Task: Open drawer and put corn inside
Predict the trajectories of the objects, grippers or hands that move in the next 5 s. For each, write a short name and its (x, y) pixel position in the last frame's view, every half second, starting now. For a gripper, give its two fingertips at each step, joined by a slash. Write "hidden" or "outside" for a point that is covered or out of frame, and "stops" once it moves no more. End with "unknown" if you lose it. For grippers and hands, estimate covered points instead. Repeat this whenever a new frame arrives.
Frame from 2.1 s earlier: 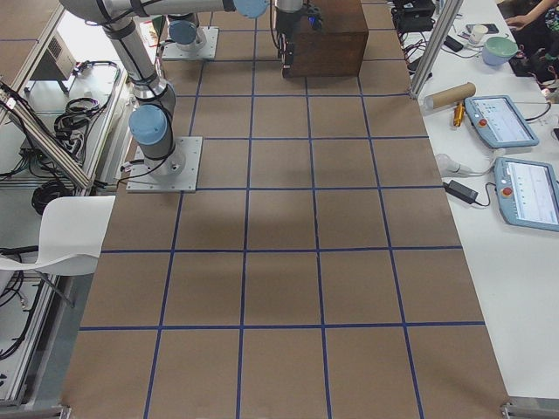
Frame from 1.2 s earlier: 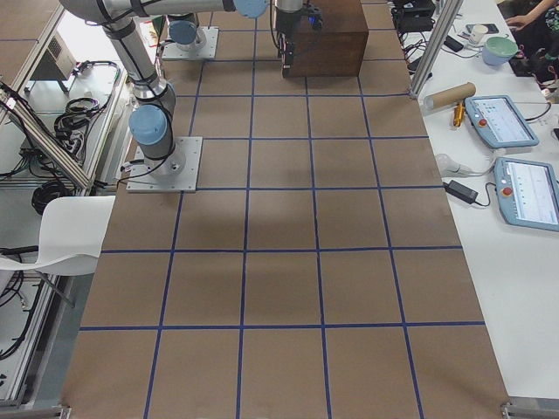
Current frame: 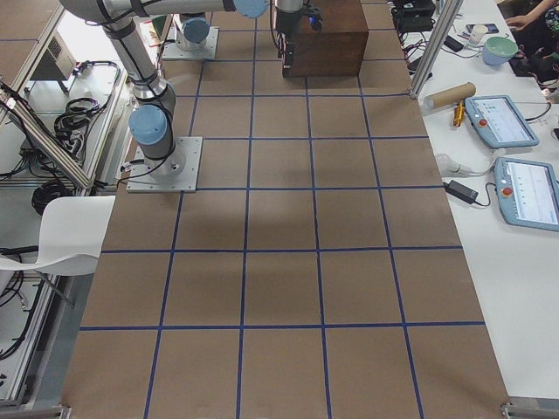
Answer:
robot's left gripper: outside outside outside outside/(312, 1) (308, 2)/(311, 6) (308, 8)/(312, 11) (308, 9)/(312, 13) (308, 8)/(312, 12) (308, 8)/(311, 11) (306, 5)/(310, 8) (305, 3)/(308, 7)

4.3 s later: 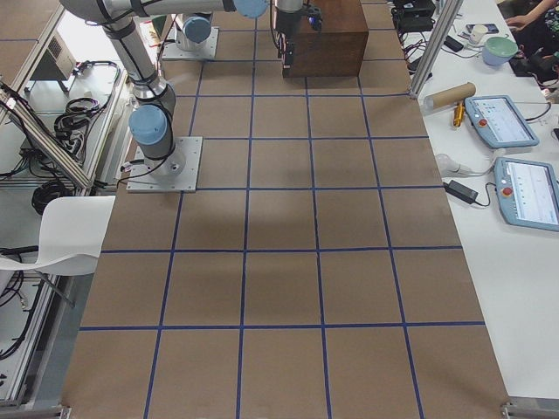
robot's left gripper: (307, 6)/(310, 10) (306, 4)/(309, 8) (304, 1)/(307, 5) outside/(306, 4) outside/(304, 1) outside outside outside outside outside outside

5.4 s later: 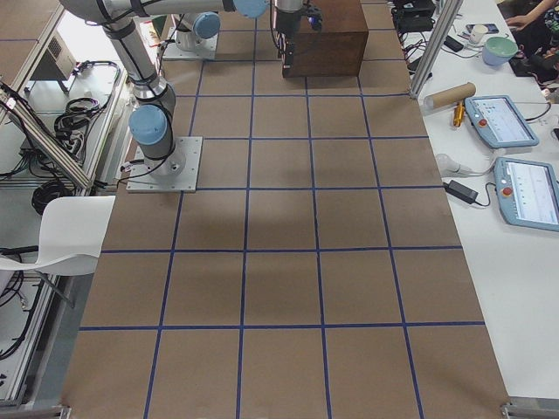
robot's left gripper: outside/(290, 5) (288, 1)/(289, 8) (287, 4)/(288, 7) (288, 4)/(288, 5) (288, 4)/(288, 5) outside outside outside outside (310, 2)/(310, 3) outside

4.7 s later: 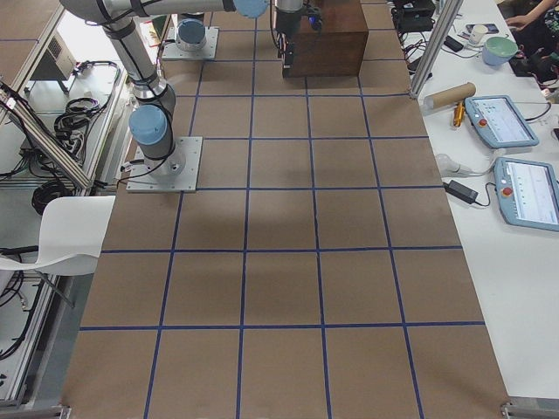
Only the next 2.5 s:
robot's left gripper: outside/(311, 3) outside outside outside outside outside

